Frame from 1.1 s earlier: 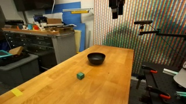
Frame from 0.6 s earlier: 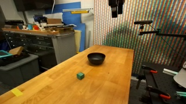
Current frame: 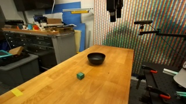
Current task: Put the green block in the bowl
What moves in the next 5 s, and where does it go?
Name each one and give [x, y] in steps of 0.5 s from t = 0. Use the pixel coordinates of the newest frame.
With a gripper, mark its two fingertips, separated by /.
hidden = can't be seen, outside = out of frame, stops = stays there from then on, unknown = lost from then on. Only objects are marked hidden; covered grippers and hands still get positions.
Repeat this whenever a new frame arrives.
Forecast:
green block: [81, 76] [81, 76] [81, 76] [81, 76] [81, 76] [81, 76] [81, 76] [81, 76] [80, 75] [79, 67] [84, 57]
gripper: [118, 18]/[113, 22] [108, 30]/[100, 34] [99, 44]/[89, 50] [93, 55]/[82, 60] [89, 62]/[79, 69] [88, 68]/[78, 75] [86, 71]/[76, 78] [83, 75]/[79, 78] [83, 75]/[79, 78] [81, 67]/[76, 69] [86, 56]/[82, 58]

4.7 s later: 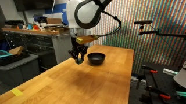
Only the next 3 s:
green block: [79, 61] [89, 54] [94, 55] [98, 57] [98, 58] stops
gripper: [82, 61]/[78, 63] [91, 53]/[87, 55] [100, 54]/[96, 56] [101, 57]/[97, 58] [99, 56]/[95, 57] [100, 52]/[92, 54] [100, 49]/[92, 52]

